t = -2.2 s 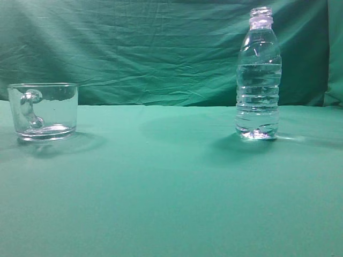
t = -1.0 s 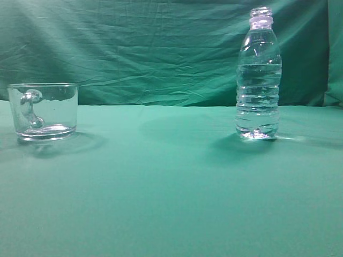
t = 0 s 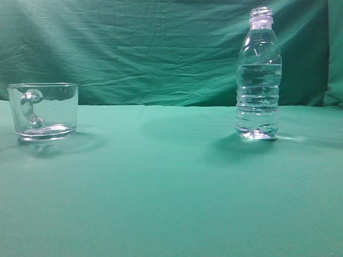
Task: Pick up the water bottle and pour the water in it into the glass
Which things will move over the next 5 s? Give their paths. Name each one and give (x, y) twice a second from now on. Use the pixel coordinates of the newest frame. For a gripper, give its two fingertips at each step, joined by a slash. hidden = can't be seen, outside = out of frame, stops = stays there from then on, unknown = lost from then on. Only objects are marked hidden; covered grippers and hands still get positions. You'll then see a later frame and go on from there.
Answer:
clear plastic water bottle: (259, 75) (259, 75) (259, 75) (259, 75) (259, 75) (259, 75) (259, 74) (258, 60) (255, 36) (209, 12) (160, 24)
robot's right gripper: outside outside (287, 20)/(324, 30) (252, 70)/(287, 80) (236, 83)/(265, 90) (236, 84)/(257, 89) (236, 85)/(256, 89) (237, 86)/(253, 89) (238, 53)/(252, 52) (196, 18)/(210, 16) (133, 36)/(147, 31)

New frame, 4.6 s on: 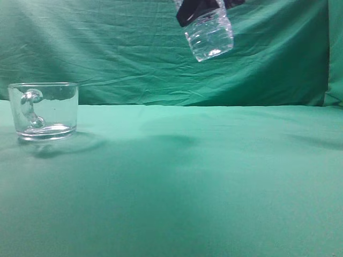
clear plastic water bottle: (198, 9) (151, 27) (112, 46) (100, 58) (100, 59) (100, 59) (101, 59) (101, 58) (102, 57) (102, 54) (111, 22)
robot's right gripper: (180, 18)/(194, 15) (128, 42)/(141, 36) (110, 66)/(119, 55) (101, 77)/(105, 63) (107, 77)/(105, 61) (109, 77)/(105, 61) (103, 74)/(99, 57) (108, 73)/(103, 56) (109, 73)/(104, 56) (107, 72)/(107, 56) (98, 32)/(113, 27)

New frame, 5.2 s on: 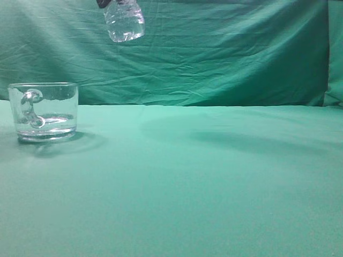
clear plastic water bottle: (117, 2) (194, 0) (278, 0) (297, 5) (273, 54) (268, 71) (267, 75) stops
robot's right gripper: outside outside outside (279, 11)/(295, 12) (251, 71)/(265, 72) (248, 88)/(261, 88) (242, 84)/(268, 89) (254, 8)/(283, 13) outside outside outside

